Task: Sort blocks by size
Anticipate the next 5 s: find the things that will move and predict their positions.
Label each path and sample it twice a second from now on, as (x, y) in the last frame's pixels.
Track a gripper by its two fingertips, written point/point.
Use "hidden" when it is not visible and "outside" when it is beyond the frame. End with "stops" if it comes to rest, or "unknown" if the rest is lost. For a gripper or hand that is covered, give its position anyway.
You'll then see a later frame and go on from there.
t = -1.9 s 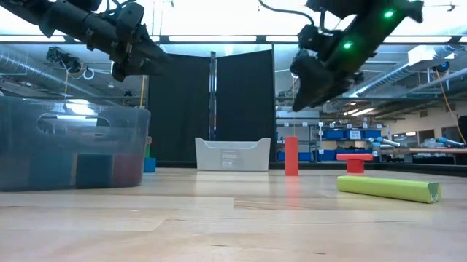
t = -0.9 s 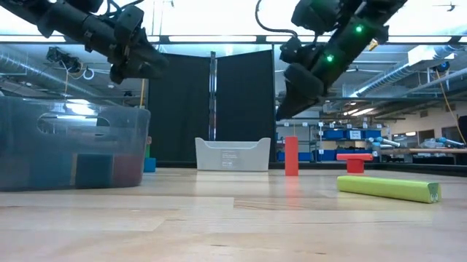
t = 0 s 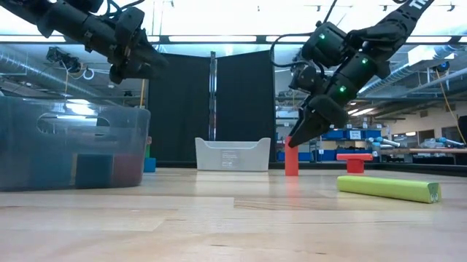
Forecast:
tall red block: (291, 156) (291, 156) (291, 156) (291, 156) (291, 156) (291, 156) (293, 156) (252, 94) hidden hidden hidden
robot's left gripper: (163, 77)/(168, 65) (163, 76)/(169, 65) (163, 76)/(169, 65) (163, 75)/(169, 64) (164, 74)/(170, 62) (164, 75)/(169, 63) (164, 75)/(169, 63) (164, 77)/(170, 65) (168, 90)/(175, 80) (197, 80)/(197, 69) (292, 96)/(283, 91)
robot's right gripper: (290, 145)/(288, 141) (289, 144)/(287, 141) (289, 144)/(287, 141) (288, 142)/(286, 141) (278, 142)/(280, 140) (275, 163)/(276, 160) (273, 161)/(273, 161) (236, 92)/(237, 93) (232, 99)/(240, 101) (261, 27)/(268, 35) outside/(317, 1)

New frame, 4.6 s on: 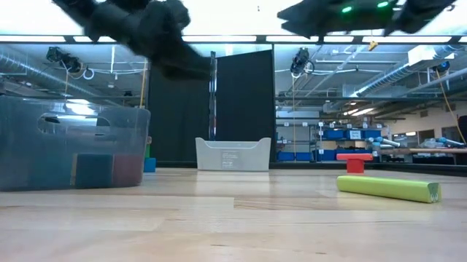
long lime green block: (389, 188) (389, 188) (389, 188) (374, 165) (359, 142) hidden hidden hidden hidden hidden hidden
robot's left gripper: (212, 77)/(210, 67) (308, 108)/(299, 103) (376, 146)/(368, 145) (378, 201)/(372, 209) (364, 189)/(363, 191) (290, 115)/(294, 115) (231, 136)/(239, 136) (245, 118)/(259, 114) (224, 88)/(232, 76) (194, 43)/(195, 24) (177, 49)/(177, 29)
robot's right gripper: (275, 16)/(280, 26) outside outside outside outside outside outside (315, 30)/(313, 43) (333, 97)/(341, 98) (343, 134)/(352, 133) (343, 155)/(351, 152)

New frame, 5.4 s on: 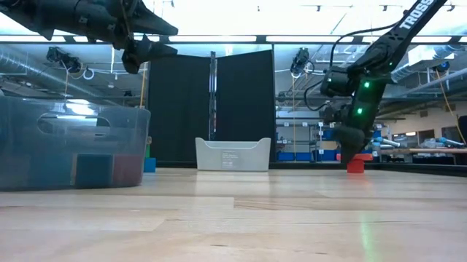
thin flat red block: (355, 156) (350, 154) (291, 102) hidden hidden hidden hidden hidden hidden hidden hidden
robot's left gripper: (177, 50)/(177, 30) (176, 53)/(176, 33) (174, 57)/(177, 40) (171, 72)/(179, 59) (147, 110)/(163, 100) (136, 112)/(156, 108) (138, 127)/(161, 126) (131, 128)/(157, 127) (132, 131)/(158, 130) (130, 138)/(157, 138) (131, 138)/(157, 138)
robot's right gripper: (344, 166)/(351, 162) (339, 161)/(342, 159) (280, 100)/(284, 102) (236, 105)/(242, 107) (223, 104)/(238, 110) (212, 97)/(225, 104) (235, 74)/(246, 82) (265, 50)/(274, 59) (268, 52)/(275, 59) stops

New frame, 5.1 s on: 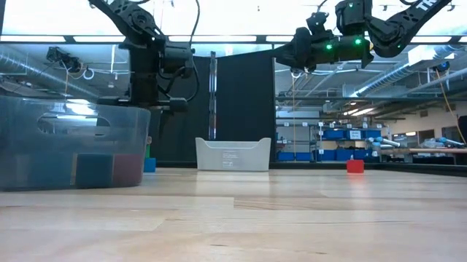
thin tan wooden block: (144, 140) (144, 140) (144, 140) (143, 140) (144, 140) (160, 129) (182, 112) hidden hidden hidden hidden
robot's left gripper: (133, 141)/(159, 140) (130, 150)/(155, 149) (136, 149)/(152, 148) (139, 149)/(153, 148) (141, 148)/(151, 148) (152, 143)/(162, 142) (203, 123)/(211, 121) (228, 126)/(240, 123) (224, 105)/(241, 102) (192, 80)/(204, 72) (178, 81)/(188, 70)
robot's right gripper: (270, 53)/(277, 60) (270, 53)/(277, 60) (270, 54)/(277, 60) (270, 53)/(277, 60) (270, 54)/(277, 60) (270, 54)/(277, 60) (271, 55)/(278, 61) (272, 65)/(276, 69) (323, 89)/(329, 94) (345, 128)/(356, 123) (377, 116)/(371, 127)

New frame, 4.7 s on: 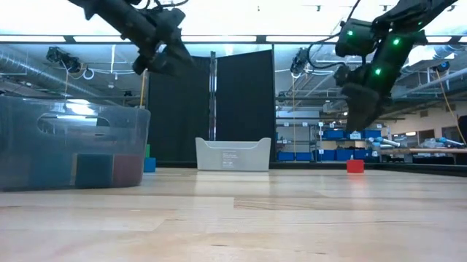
robot's left gripper: (184, 76)/(195, 66) (178, 80)/(189, 69) (178, 80)/(189, 70) (179, 79)/(190, 68) (180, 78)/(190, 67) (181, 76)/(192, 65) (181, 76)/(192, 65) (182, 76)/(192, 65) (182, 76)/(192, 65) (182, 75)/(193, 63) (181, 27)/(185, 7)
robot's right gripper: (349, 133)/(360, 132) (438, 75)/(416, 103) outside outside outside outside outside outside outside outside (231, 39)/(241, 49)

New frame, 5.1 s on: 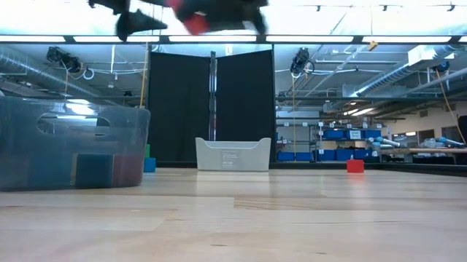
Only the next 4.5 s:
green cube: (144, 151) (144, 151) (144, 151) (144, 151) (144, 151) (144, 150) (144, 140) (141, 103) (102, 98) hidden
chunky red block: (188, 13) (100, 84) (91, 149) (95, 152) (97, 154) stops
robot's left gripper: (170, 26)/(175, 6) (132, 76)/(145, 69) (141, 117)/(152, 117) (141, 126)/(143, 128) (138, 142)/(139, 146) (142, 157)/(142, 161) (142, 151)/(143, 154) (144, 110)/(142, 108) (106, 113)/(97, 109) (124, 103)/(112, 97)
robot's right gripper: (186, 20)/(197, 33) (92, 79)/(110, 91) (142, 56)/(165, 72) (234, 49)/(246, 67) (233, 48)/(246, 66) (233, 48)/(246, 65) (234, 48)/(246, 65) (234, 52)/(246, 67) (246, 37)/(246, 58) outside/(414, 56)

